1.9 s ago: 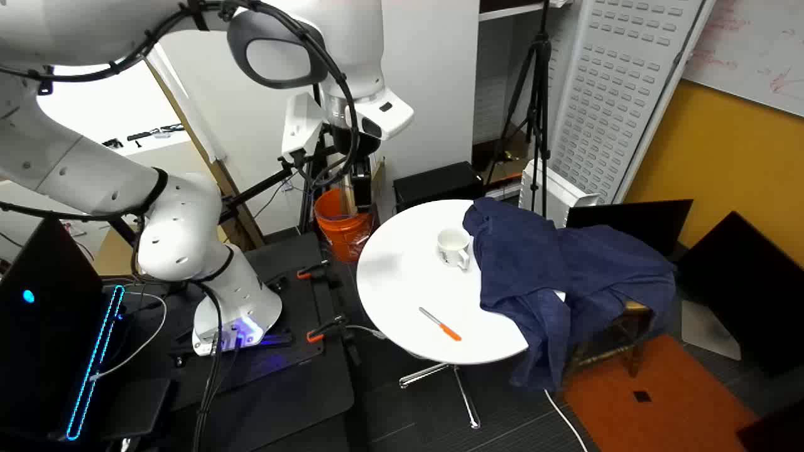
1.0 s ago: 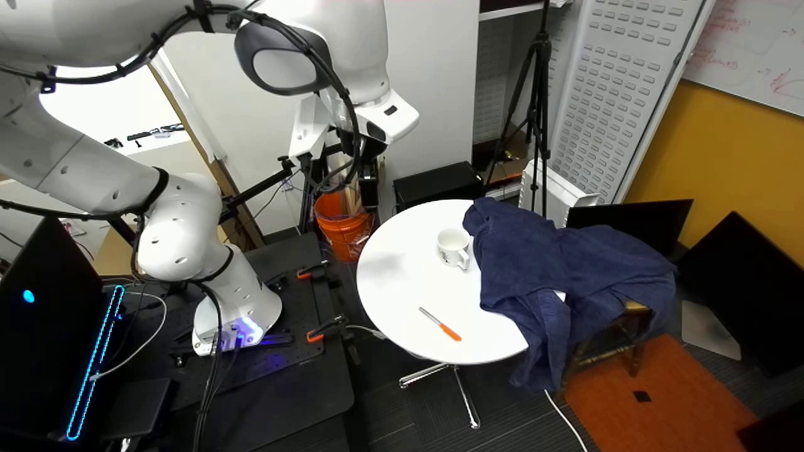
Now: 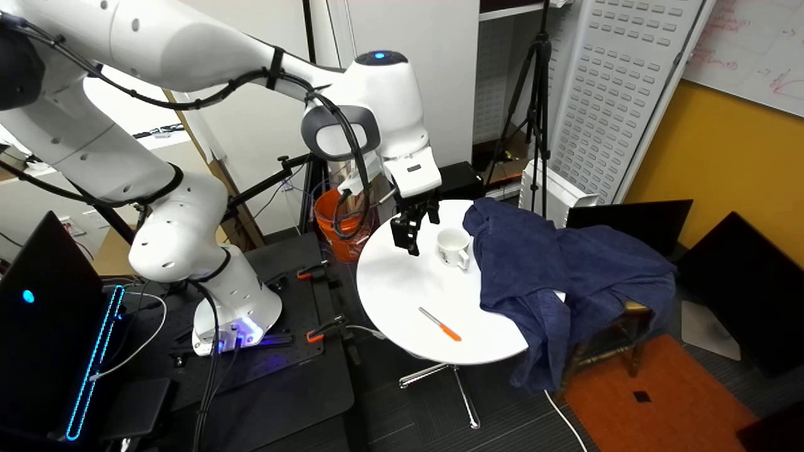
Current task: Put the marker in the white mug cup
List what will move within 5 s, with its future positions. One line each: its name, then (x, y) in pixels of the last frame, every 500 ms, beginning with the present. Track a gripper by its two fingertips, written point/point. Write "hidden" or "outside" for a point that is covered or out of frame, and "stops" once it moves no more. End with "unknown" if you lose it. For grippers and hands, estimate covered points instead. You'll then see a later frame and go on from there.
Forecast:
gripper: (417, 252)/(435, 223) (431, 284)/(451, 255) (439, 295)/(457, 266) (439, 297)/(458, 268) (442, 302)/(459, 275) (431, 316)/(451, 293) (431, 324)/(454, 302) (436, 333)/(459, 313) (437, 333)/(459, 316) (448, 328)/(456, 321) (452, 328)/(455, 325)

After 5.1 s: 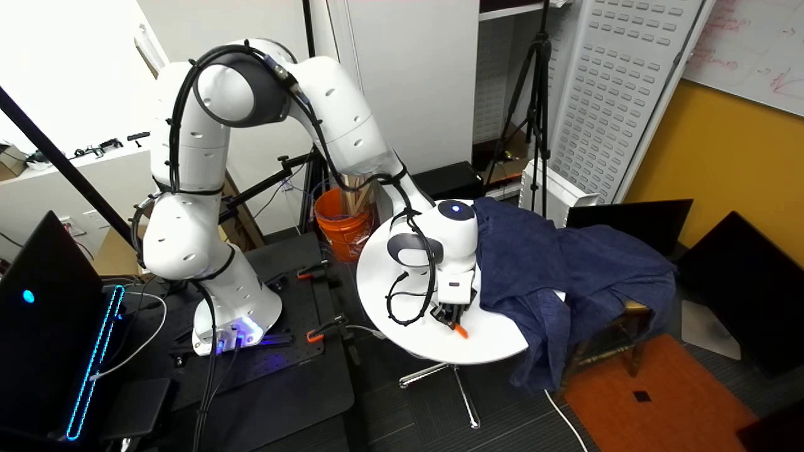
grey marker with orange cap: (448, 321) (457, 316) (467, 299) (475, 282) (464, 249) (458, 228) (454, 212) (454, 209) (452, 210) (457, 219) (464, 225)
gripper: (453, 328)/(456, 325) (462, 323)/(466, 320) (472, 311)/(477, 308) (481, 286)/(485, 283) (469, 250)/(473, 247) (463, 229)/(467, 227) (457, 211)/(461, 209) (459, 209)/(462, 207) (456, 210)/(459, 209) (460, 217)/(464, 216) (469, 226)/(472, 224)

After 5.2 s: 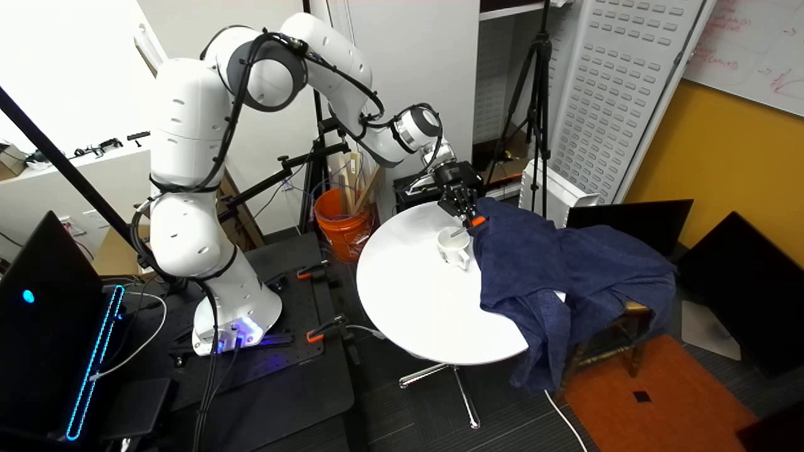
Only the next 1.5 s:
grey marker with orange cap: (467, 227) (468, 231) (464, 238) (458, 245)
gripper: (471, 227)/(474, 226) (472, 228)/(475, 227) (466, 227)/(481, 221) (461, 220)/(483, 212)

